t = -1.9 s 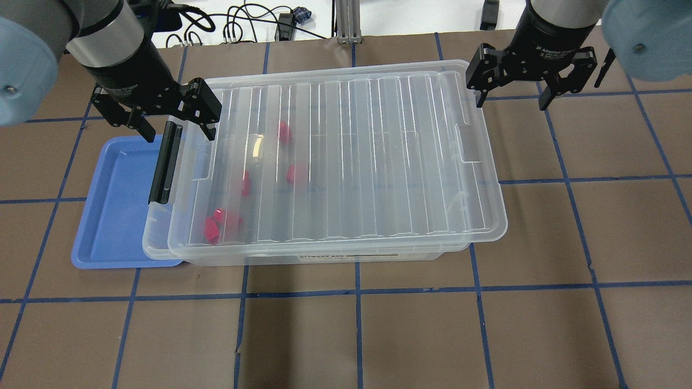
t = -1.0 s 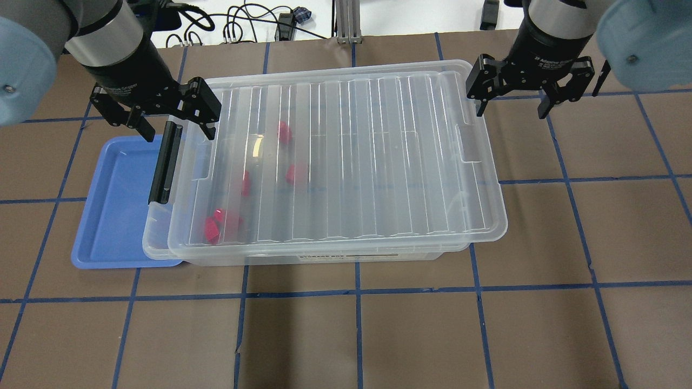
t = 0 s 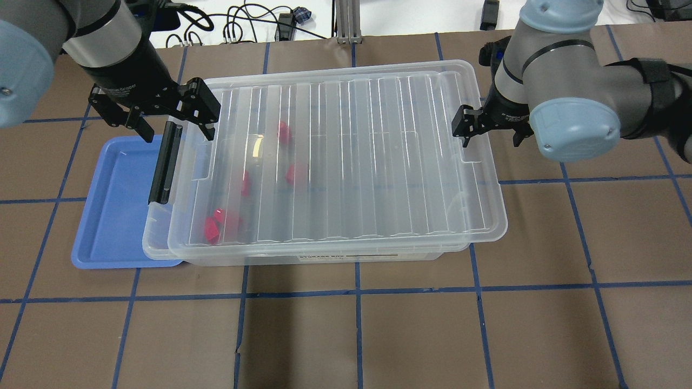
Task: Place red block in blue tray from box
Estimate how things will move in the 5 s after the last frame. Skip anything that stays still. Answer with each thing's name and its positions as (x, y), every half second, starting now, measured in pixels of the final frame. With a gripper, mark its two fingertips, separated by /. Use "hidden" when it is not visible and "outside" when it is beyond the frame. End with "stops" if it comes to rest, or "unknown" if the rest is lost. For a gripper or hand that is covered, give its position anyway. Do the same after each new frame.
clear plastic box lid: (334, 156) (346, 156) (384, 154) (419, 153) (440, 153) (447, 153) stops
robot's left gripper: (155, 138)/(210, 135) (156, 145)/(211, 143) (155, 145)/(211, 143) (159, 146)/(214, 143) (158, 151)/(211, 147) (185, 155)/(231, 151) (211, 158)/(253, 156) (218, 167)/(258, 166) (225, 179)/(263, 178) (225, 185)/(263, 183) (228, 186)/(255, 184)
robot's right gripper: (467, 141)/(514, 141) (486, 146)/(534, 142) (530, 144)/(580, 138) (564, 143)/(617, 138) (588, 145)/(643, 140) (594, 141)/(651, 137) (571, 107)/(629, 104) (511, 101)/(569, 99) (499, 104)/(557, 106) stops

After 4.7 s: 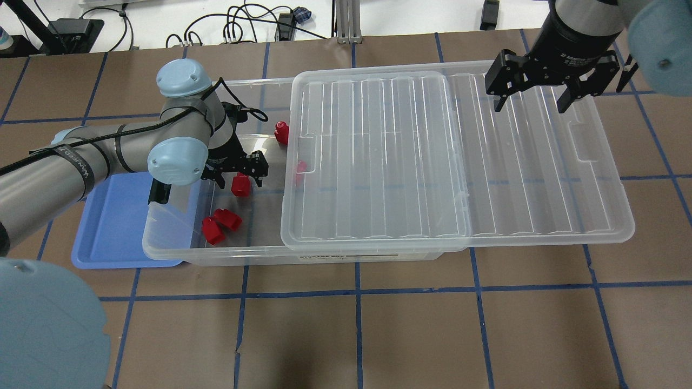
red block: (241, 184) (239, 178) (236, 171) (207, 141) (142, 130) (98, 162) (121, 189) (137, 202) stops
robot's left gripper: (224, 185)/(260, 183) (233, 185)/(250, 184) (232, 173)/(246, 172) (208, 137)/(224, 136) (131, 127)/(148, 128) (92, 161)/(107, 162) (116, 190)/(130, 191) (93, 170)/(131, 171) (89, 119)/(139, 121) (144, 104)/(202, 105) (164, 118)/(220, 117)
robot's right gripper: (499, 106)/(557, 108) (499, 107)/(556, 109) (499, 108)/(556, 110) (498, 109)/(555, 110) (498, 109)/(555, 110) (499, 107)/(556, 108) (501, 104)/(559, 106) (549, 97)/(607, 100) (632, 118)/(691, 119) (632, 148)/(684, 146) (620, 153)/(670, 151)

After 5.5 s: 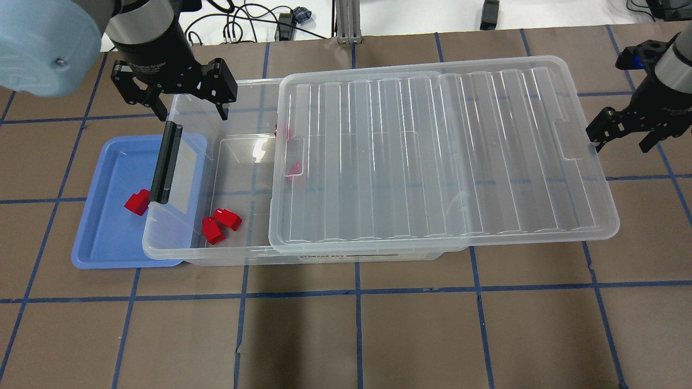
clear plastic box lid: (434, 153) (397, 155) (363, 156) (361, 156) (360, 156) (351, 156) (335, 156) (329, 156) stops
robot's left gripper: (167, 117)/(223, 115) (168, 116)/(224, 115) (162, 115)/(219, 114) (150, 132)/(205, 130) (125, 142)/(178, 138) (136, 135)/(192, 135) (149, 128)/(206, 126) (154, 126)/(210, 122) (158, 124)/(214, 123) (162, 122)/(216, 125) (170, 130)/(224, 133)
robot's right gripper: (594, 150)/(641, 149) (555, 143)/(602, 141) (524, 142)/(570, 139) (520, 145)/(567, 142) (531, 144)/(578, 138) (519, 147)/(566, 143) (495, 145)/(541, 141) (491, 142)/(537, 137) (501, 119)/(552, 114) (484, 110)/(539, 107) (480, 110)/(536, 108)

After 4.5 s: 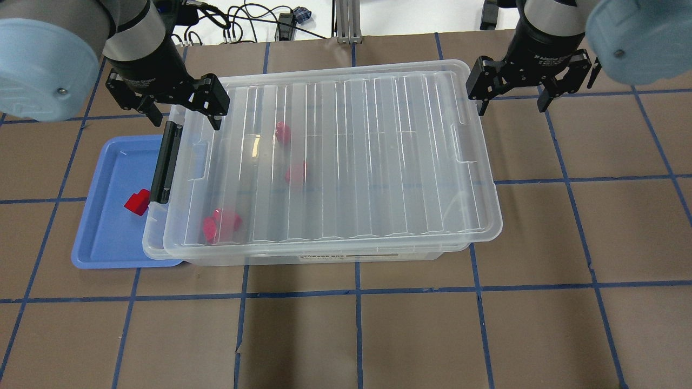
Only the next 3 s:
robot's left gripper: (162, 122)/(216, 125) (171, 129)/(225, 132) (183, 130)/(238, 130) (176, 135)/(233, 134) (178, 142)/(234, 142) (186, 148)/(241, 145) (189, 149)/(244, 145)

